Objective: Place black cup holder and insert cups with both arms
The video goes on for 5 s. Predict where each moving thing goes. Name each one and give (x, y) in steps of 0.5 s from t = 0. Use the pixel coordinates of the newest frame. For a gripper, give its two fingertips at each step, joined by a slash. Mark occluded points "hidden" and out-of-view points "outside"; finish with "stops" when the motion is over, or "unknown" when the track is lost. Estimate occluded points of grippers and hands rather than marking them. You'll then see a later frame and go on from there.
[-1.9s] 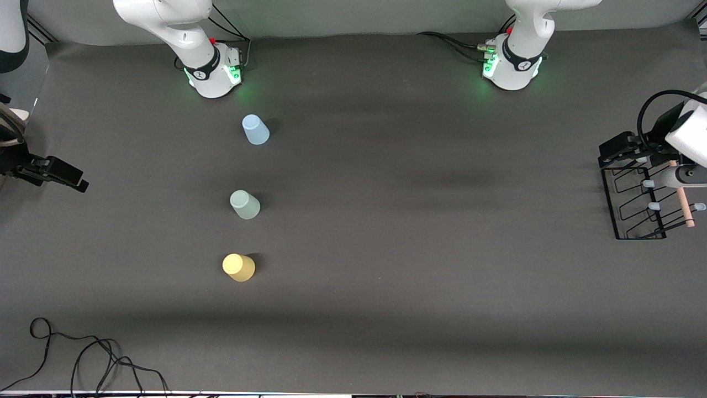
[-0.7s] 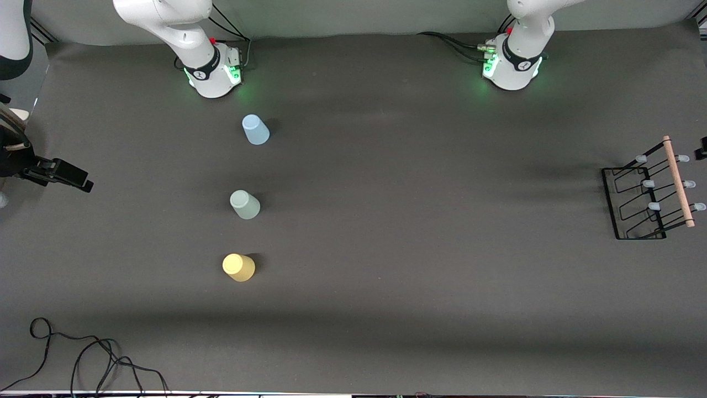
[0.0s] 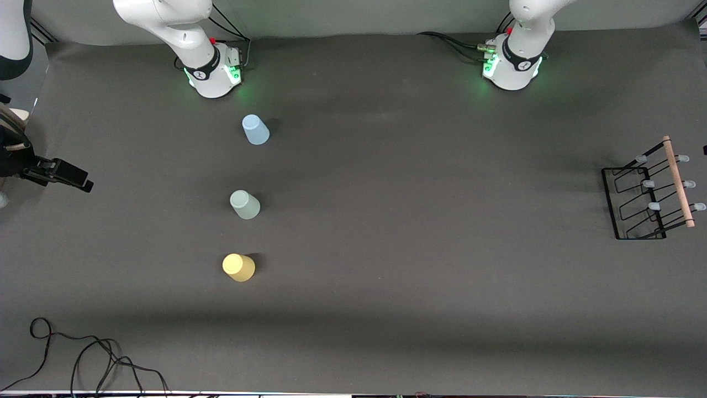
black wire cup holder with wooden handle: (651, 195) (651, 195) (651, 195) (651, 195) (656, 194) (650, 194) (563, 200) (475, 205) (405, 208) (361, 207) (350, 208)
robot's left gripper: outside (669, 167)/(706, 171) (659, 176)/(694, 179) (662, 175)/(692, 178) (670, 175)/(677, 175) (701, 175)/outside (648, 186)/(656, 186) (483, 185)/(490, 185) (394, 185)/(400, 185) (348, 181)/(354, 181) (339, 188)/(345, 187)

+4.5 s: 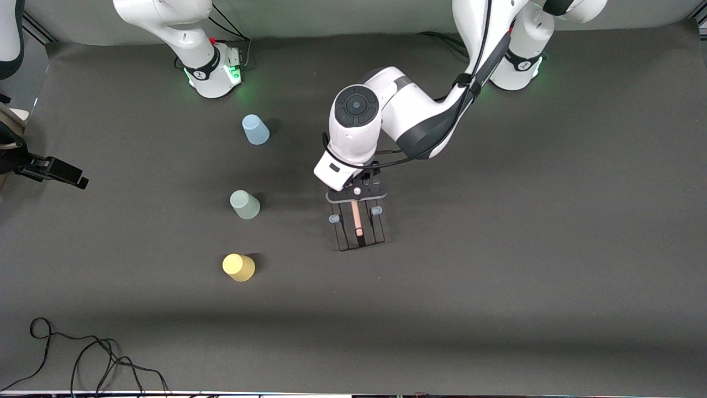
black wire cup holder with wooden handle: (357, 207) (350, 208) (344, 209) stops
pale green cup: (244, 205) (244, 205) (244, 205) (244, 205) (244, 205) (244, 205) (244, 205) (244, 205) (244, 205) (243, 206) (261, 197)
robot's left gripper: (347, 182)/(353, 182) (339, 188)/(344, 188) (334, 190)/(340, 190) (328, 193)/(343, 193) (349, 201)/(385, 200) (485, 200)/(529, 201) (562, 160)/(609, 160) (595, 160)/(642, 158) stops
robot's right gripper: (46, 178)/(85, 185) (45, 178)/(84, 185) (48, 178)/(87, 185) (81, 182)/(118, 188) (124, 187)/(158, 195) (176, 197)/(206, 205) (206, 201)/(233, 208) (220, 199)/(246, 206) (227, 196)/(252, 203) (232, 201)/(250, 206) (229, 189)/(247, 197)

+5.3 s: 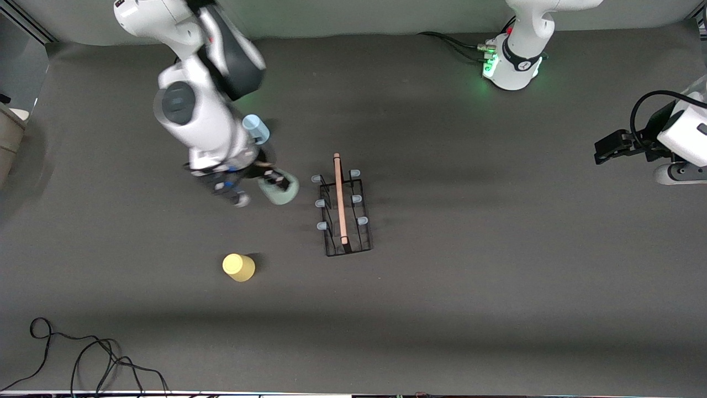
pale green cup: (278, 187) (324, 180) (320, 179) (318, 176) (320, 183) stops
yellow cup: (239, 266) (239, 266) (239, 266) (239, 266) (239, 266) (239, 266) (240, 267) (240, 267) (243, 261) (247, 249) (259, 239)
robot's right gripper: (266, 178)/(284, 188) (313, 170)/(332, 181) (309, 169)/(327, 181) (307, 164)/(324, 176) (299, 168)/(324, 185) (236, 206)/(264, 218) (220, 253)/(247, 263) (223, 264)/(249, 274) (228, 270)/(247, 277) (212, 255)/(233, 262) (251, 231)/(270, 243)

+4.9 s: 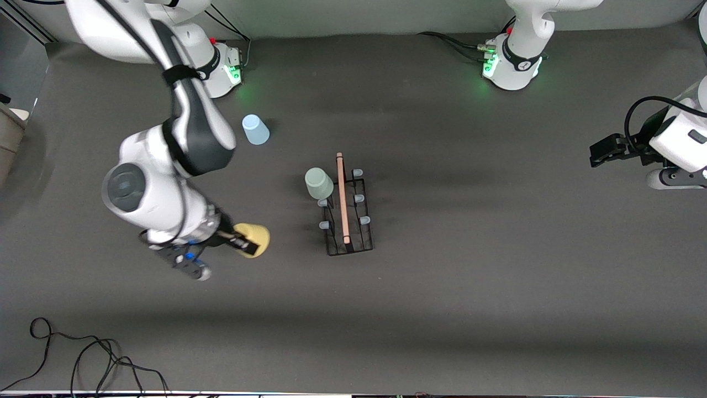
yellow cup: (250, 240) (291, 235) (319, 234) (322, 234) (331, 227) stops
robot's right gripper: (237, 236)/(257, 248) (282, 227)/(299, 242) (305, 229)/(321, 245) (309, 228)/(325, 244) (316, 224)/(333, 238) (317, 218)/(336, 234) (292, 216)/(317, 236) (208, 205)/(240, 222) (109, 192)/(147, 204) (74, 192)/(114, 203) (61, 184)/(102, 194)

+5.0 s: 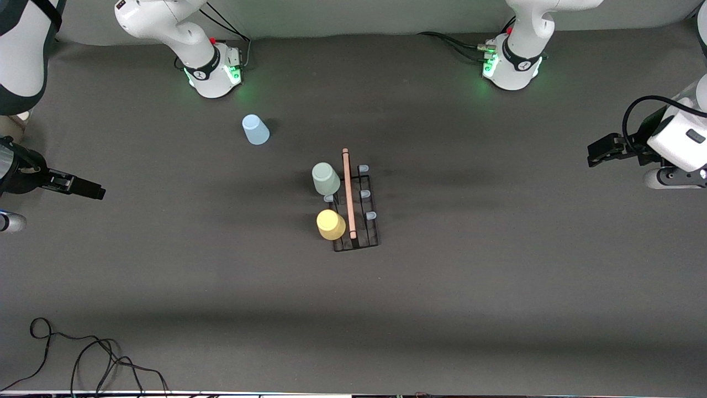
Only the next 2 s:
robot's right gripper: (61, 184)/(102, 194) (50, 185)/(86, 195) (40, 172)/(79, 181) (58, 167)/(96, 174) (60, 175)/(99, 180)

